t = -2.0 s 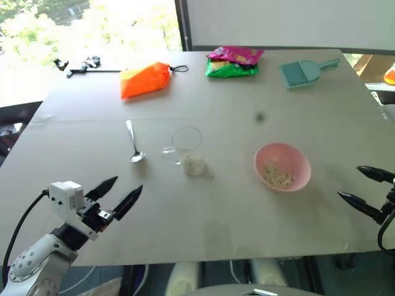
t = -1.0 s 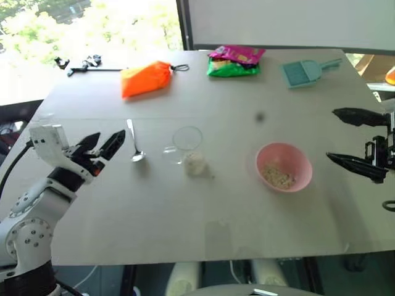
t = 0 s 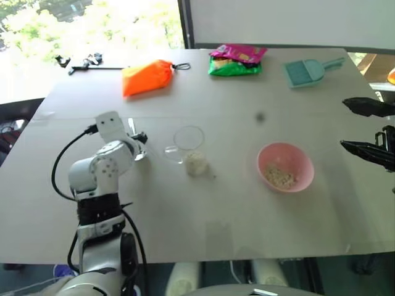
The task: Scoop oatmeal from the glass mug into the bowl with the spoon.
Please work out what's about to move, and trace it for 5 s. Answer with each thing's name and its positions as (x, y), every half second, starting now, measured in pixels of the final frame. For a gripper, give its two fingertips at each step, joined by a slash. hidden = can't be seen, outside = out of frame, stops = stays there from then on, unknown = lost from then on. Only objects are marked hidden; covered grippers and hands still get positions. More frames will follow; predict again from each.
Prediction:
metal spoon: (135, 143) (134, 138) (184, 54) (229, 59) (229, 61) (234, 58) (259, 51) (280, 52) (289, 54) (288, 59) (245, 68)
glass mug: (188, 152) (188, 152) (188, 152) (182, 153) (179, 153) (178, 153) (179, 152) (183, 151) (181, 152) (177, 151) (192, 115)
left gripper: (123, 138)/(144, 135) (131, 136)/(135, 134) (183, 51)/(187, 52) (227, 54)/(230, 57) (227, 57)/(230, 60) (209, 56)/(216, 62) (143, 95)/(162, 106) (128, 159)/(148, 166) (151, 148)/(171, 155) (153, 144)/(160, 148) (168, 104)/(171, 106)
right gripper: (342, 101)/(340, 142) (341, 99)/(335, 137) (287, 35)/(262, 54) (233, 34)/(228, 38) (239, 36)/(233, 39) (246, 33)/(241, 37) (280, 27)/(275, 30) (303, 31)/(298, 34) (311, 33)/(306, 36) (311, 39)/(306, 42) (262, 44)/(257, 47)

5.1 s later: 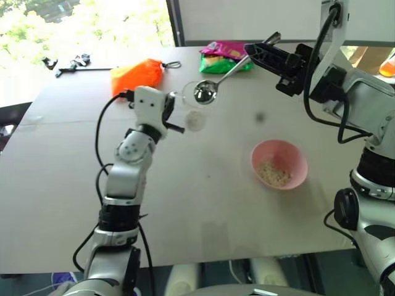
metal spoon: (234, 70) (231, 70) (231, 77) (220, 95) (227, 86) (241, 75) (251, 81) (264, 80) (277, 82) (291, 82) (303, 88)
glass mug: (196, 105) (209, 102) (212, 96) (214, 96) (215, 98) (220, 100) (226, 102) (230, 104) (233, 108) (240, 112) (247, 117)
left gripper: (171, 94)/(175, 96) (185, 89)/(189, 90) (186, 82)/(190, 84) (190, 82)/(194, 83) (190, 81)/(194, 83) (196, 85)/(201, 86) (203, 85)/(207, 87) (207, 88)/(212, 90) (212, 92)/(216, 94) (220, 94)/(224, 96) (228, 98)/(232, 101)
right gripper: (250, 44)/(244, 48) (243, 47)/(238, 50) (239, 58)/(234, 61) (224, 79)/(219, 83) (236, 63)/(231, 67) (254, 50)/(250, 53) (268, 58)/(263, 61) (285, 57)/(280, 60) (299, 59)/(294, 62) (313, 60)/(308, 64) (326, 66)/(322, 70)

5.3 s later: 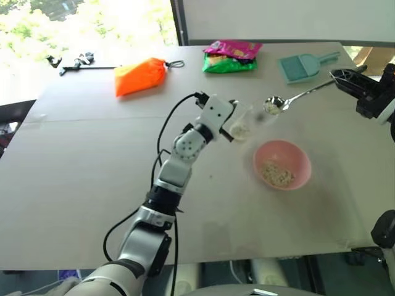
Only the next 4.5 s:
metal spoon: (310, 91) (317, 97) (318, 99) (318, 101) (271, 81) (222, 97) (178, 115) (175, 123) (178, 125) (179, 125)
glass mug: (251, 120) (248, 118) (243, 115) (239, 112) (235, 104) (207, 110) (177, 124) (171, 130) stops
left gripper: (232, 101)/(236, 103) (230, 98)/(234, 100) (225, 95)/(230, 97) (221, 92)/(225, 94) (213, 87)/(218, 90) (183, 100)/(188, 101) (152, 118)/(156, 119) (146, 125)/(151, 127) (133, 128)/(157, 128) (123, 144)/(153, 144)
right gripper: (335, 70)/(330, 73) (339, 76)/(334, 79) (337, 78)/(332, 82) (336, 80)/(331, 84) (291, 59)/(285, 62) (298, 79)/(283, 89) (330, 115)/(305, 129) (324, 126)/(300, 138) (302, 129)/(286, 153) (315, 143)/(302, 172)

